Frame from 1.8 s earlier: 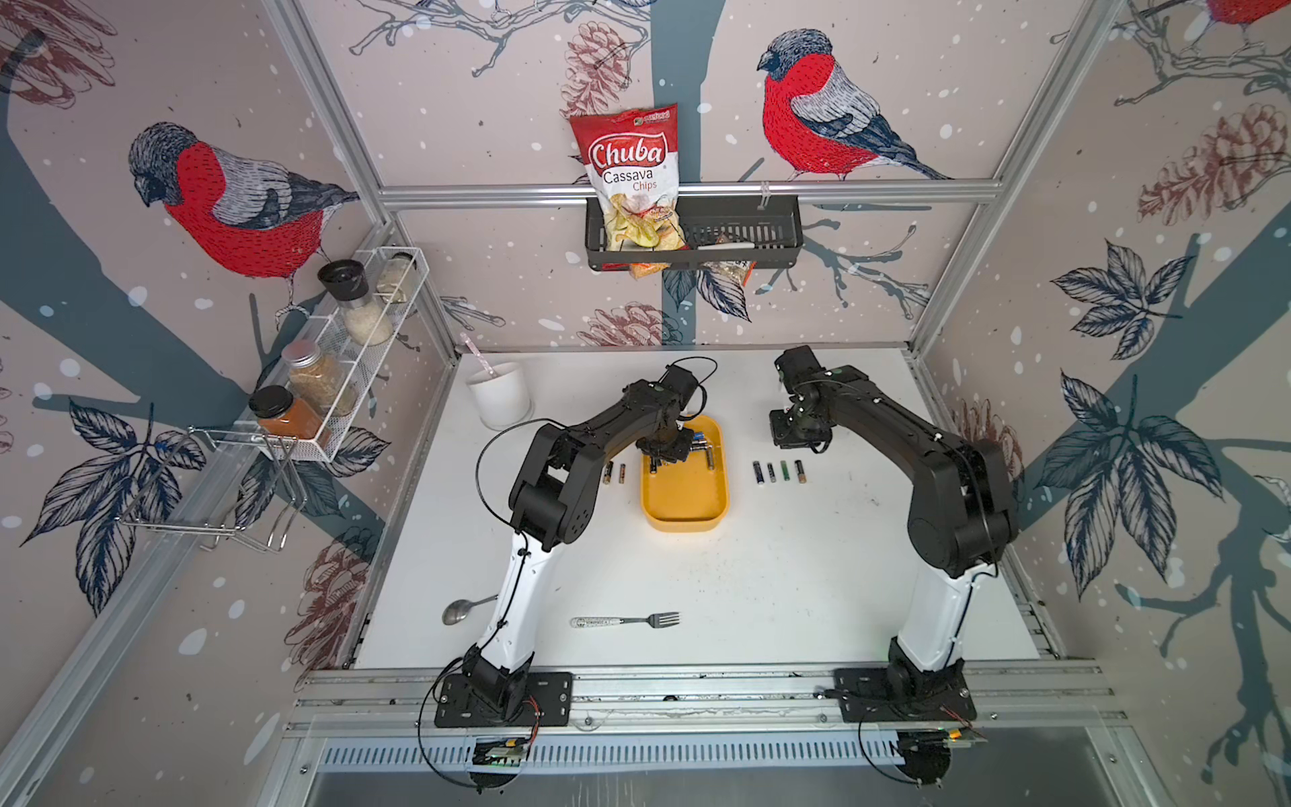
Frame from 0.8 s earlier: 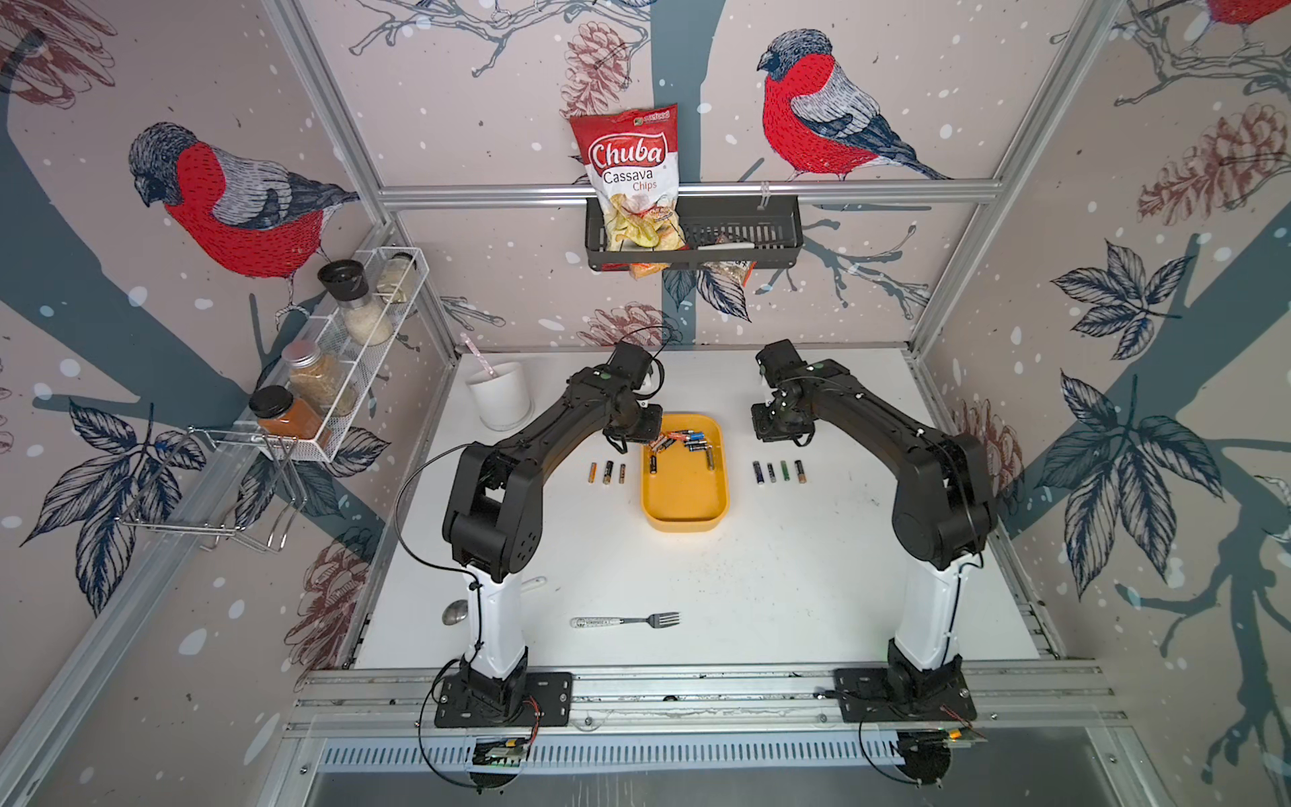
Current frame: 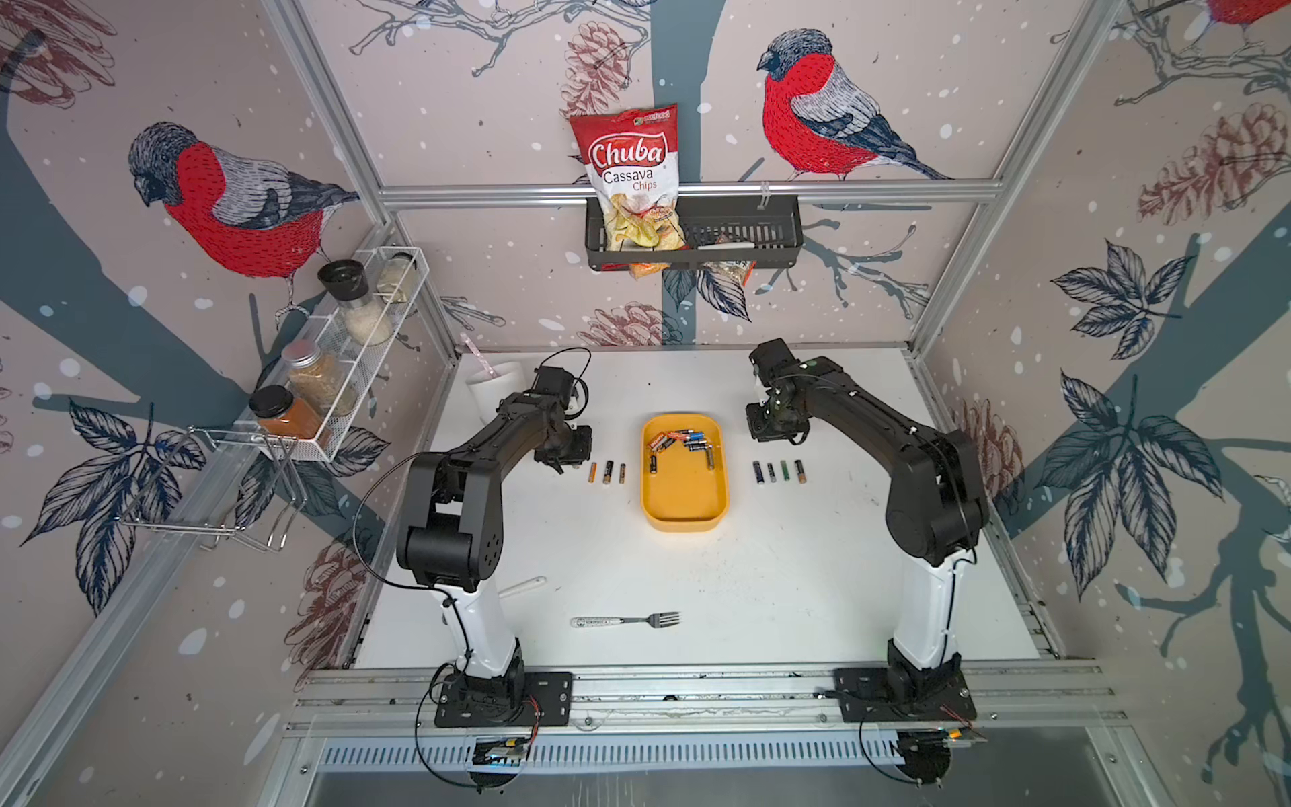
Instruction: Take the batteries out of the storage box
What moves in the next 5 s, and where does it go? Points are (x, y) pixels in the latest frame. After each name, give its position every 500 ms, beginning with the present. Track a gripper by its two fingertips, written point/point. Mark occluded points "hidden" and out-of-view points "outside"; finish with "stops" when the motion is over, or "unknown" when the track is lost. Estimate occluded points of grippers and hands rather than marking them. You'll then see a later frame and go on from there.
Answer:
robot's right gripper: (757, 436)/(770, 434) (757, 436)/(769, 434) (756, 437)/(768, 435) (756, 437)/(768, 435) (755, 437)/(767, 435) (753, 436)/(765, 435) (725, 431)/(737, 429) (675, 445)/(687, 443) (654, 457)/(666, 456) stops

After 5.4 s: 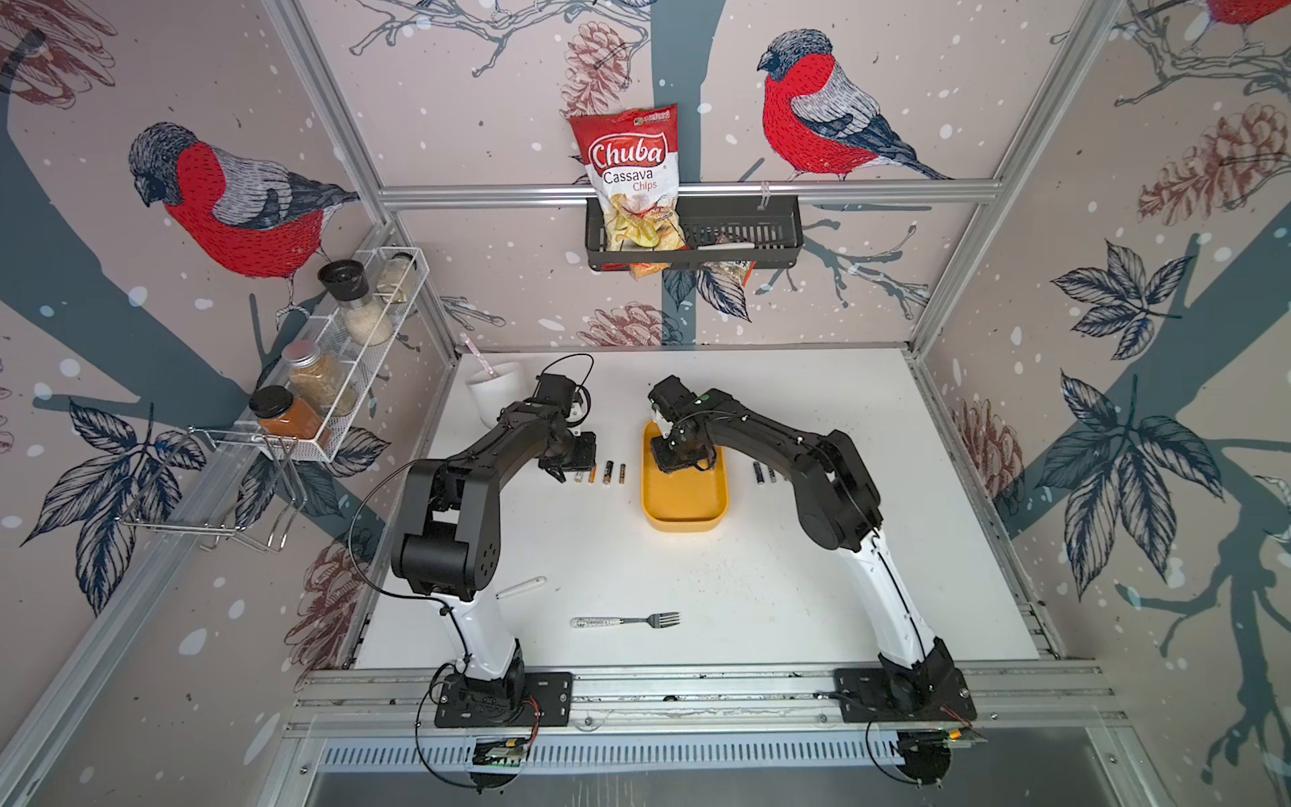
black battery: (662, 464) (688, 464) hidden hidden hidden (817, 468) stops
robot's right gripper: (662, 467)/(670, 465) (686, 470)/(693, 468) (702, 446)/(710, 444) (759, 452)/(767, 452) (806, 463)/(815, 463) (814, 468)/(823, 468) stops

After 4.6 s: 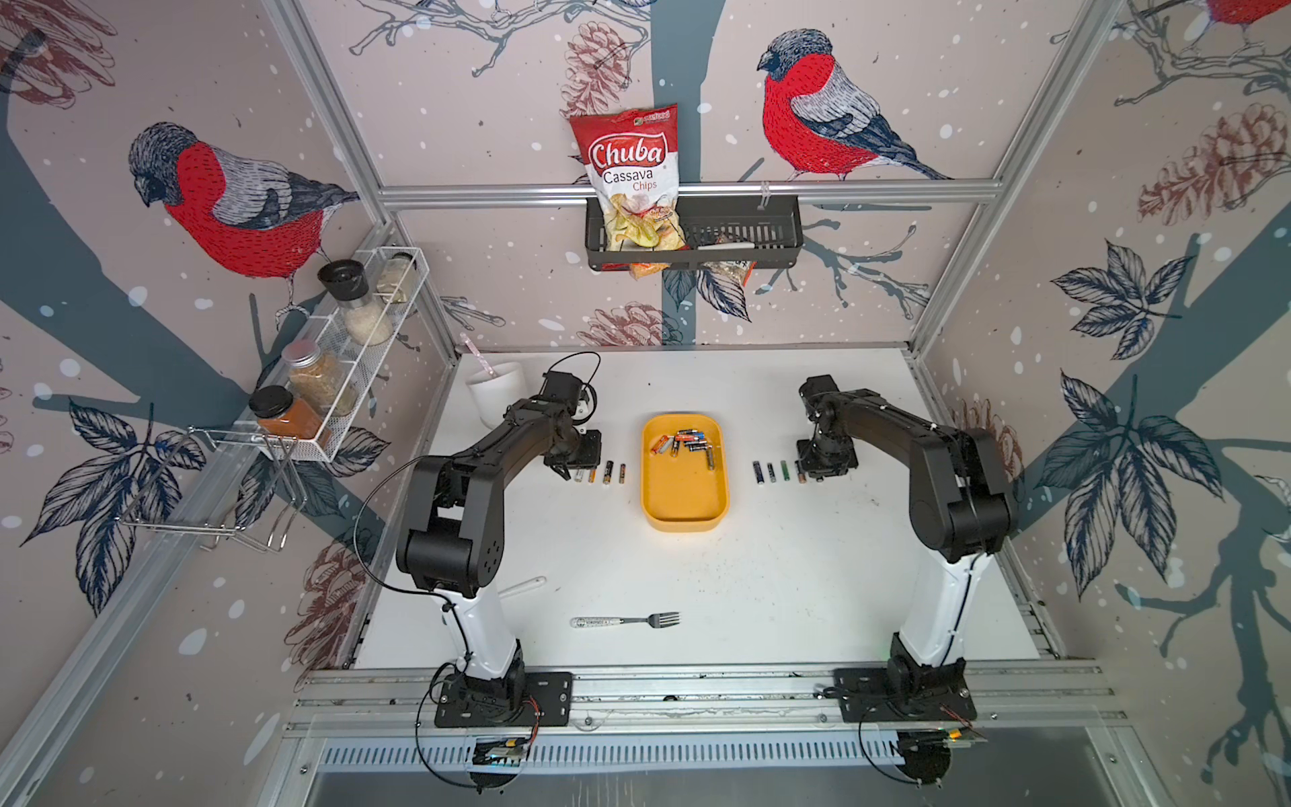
red battery: (686, 440) (686, 440) hidden hidden hidden hidden hidden (692, 454) (697, 458) stops
robot's left gripper: (583, 462)/(599, 461) (587, 438)/(604, 439) (632, 421)/(649, 424) (664, 433)/(680, 437) (666, 444)/(681, 449) (671, 448)/(681, 451) (673, 449)/(680, 451) (671, 452)/(678, 454) (671, 442)/(679, 443) (652, 435)/(661, 436) (597, 437)/(606, 437)
robot's right gripper: (813, 476)/(825, 474) (809, 466)/(822, 465) (797, 449)/(809, 448) (792, 442)/(805, 441) (792, 442)/(804, 441) (791, 444)/(804, 443) (791, 445)/(803, 444) (777, 444)/(790, 442) (768, 440)/(780, 438) (762, 437)/(775, 435) (756, 434)/(768, 432)

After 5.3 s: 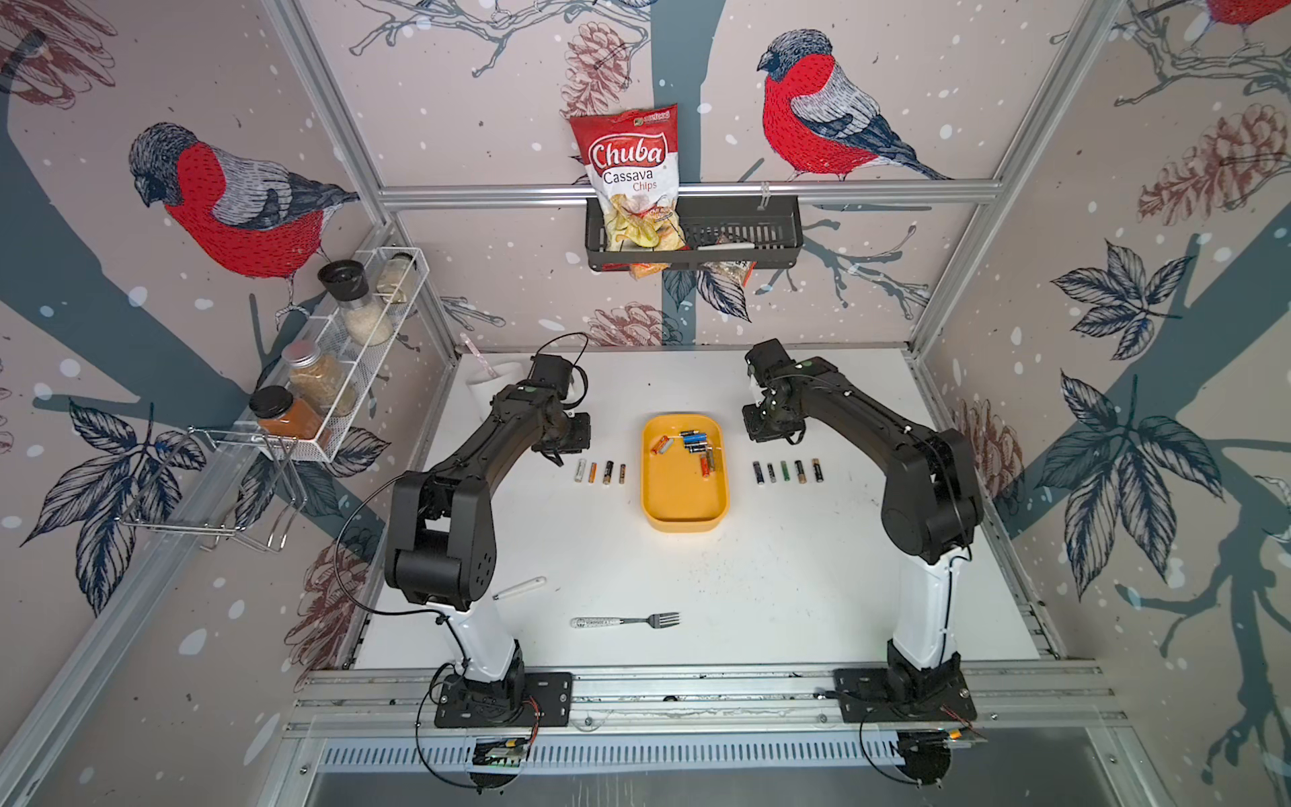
robot's left gripper: (573, 444)/(581, 444) (556, 464)/(565, 463) (557, 472)/(565, 472) (558, 474)/(565, 474) (558, 476)/(566, 476) (558, 476)/(569, 476) (558, 474)/(570, 474) (556, 465)/(570, 465) (562, 455)/(575, 455) stops
robot's right gripper: (755, 436)/(767, 433) (756, 437)/(768, 435) (756, 439)/(768, 436) (756, 440)/(768, 437) (756, 440)/(768, 438) (757, 441)/(769, 438) (757, 441)/(769, 438) (747, 431)/(760, 429) (700, 434)/(711, 430) (693, 461)/(704, 456) (695, 468)/(707, 463)

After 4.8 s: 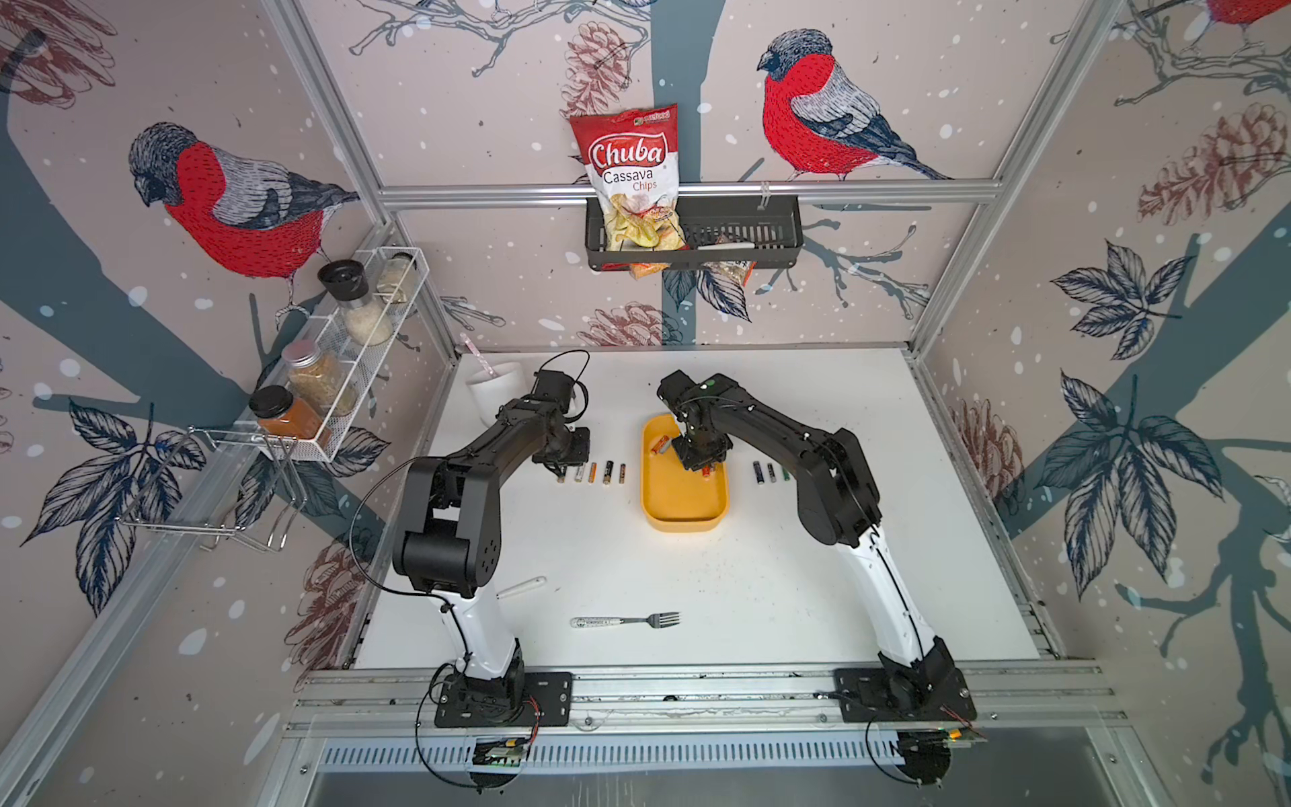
red battery: (704, 464) (704, 464) (704, 464) (703, 459) (715, 438) (736, 440) (745, 459) (744, 469) stops
robot's right gripper: (694, 467)/(705, 462) (695, 471)/(705, 466) (694, 471)/(702, 467) (691, 460)/(698, 457) (706, 432)/(714, 430) (729, 436)/(737, 434) (741, 455)/(749, 453) (736, 471)/(744, 469) stops

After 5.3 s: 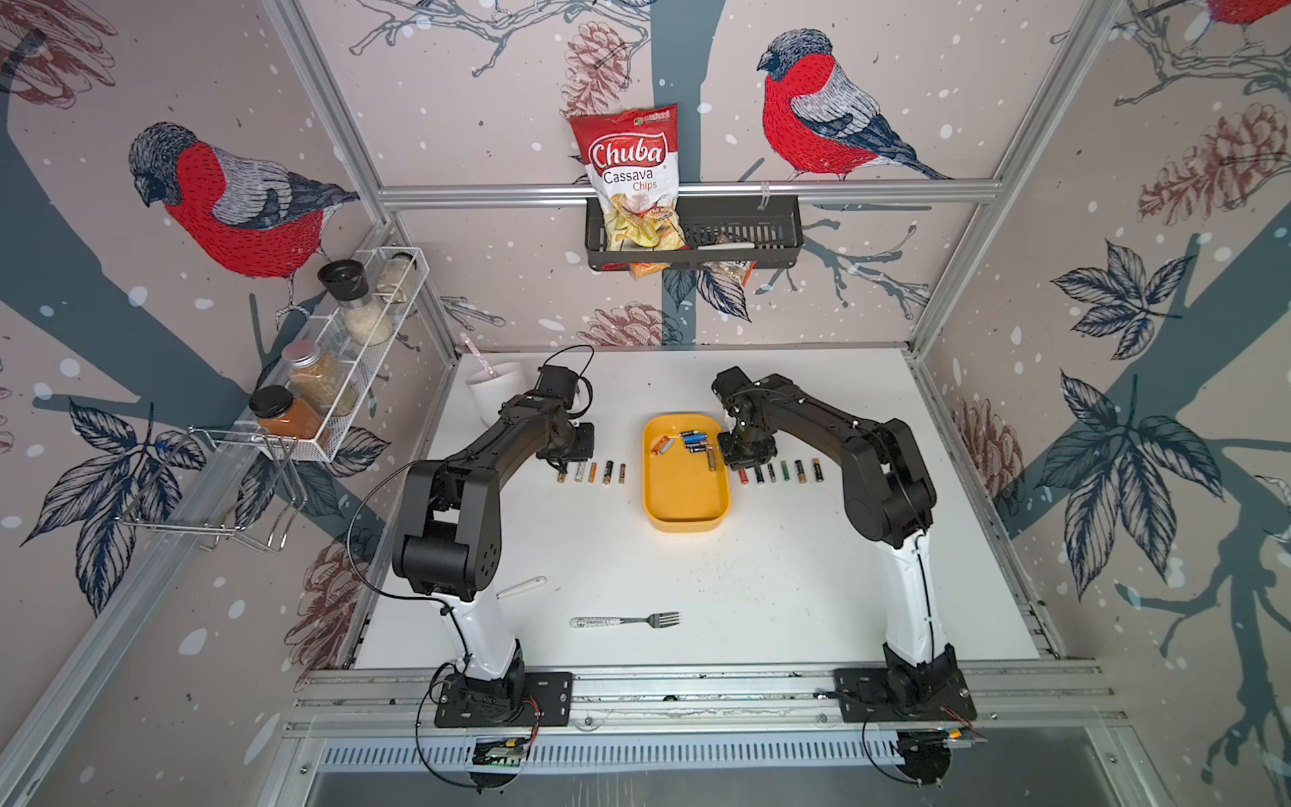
robot's left gripper: (574, 453)/(587, 453) (589, 430)/(602, 431) (659, 424)/(673, 427) (699, 456)/(712, 459) (703, 460)/(716, 462) (701, 457)/(714, 459) (700, 459)/(712, 462) (701, 462)/(708, 463) (696, 463)/(702, 464) (665, 443)/(672, 444) (605, 433)/(612, 433)
robot's right gripper: (733, 468)/(745, 466) (736, 454)/(749, 452) (749, 424)/(763, 423) (772, 423)/(786, 422) (773, 426)/(787, 426) (773, 431)/(787, 430) (770, 435)/(784, 435) (770, 438)/(784, 438) (767, 438)/(781, 437) (761, 433)/(774, 432) (756, 431)/(769, 430)

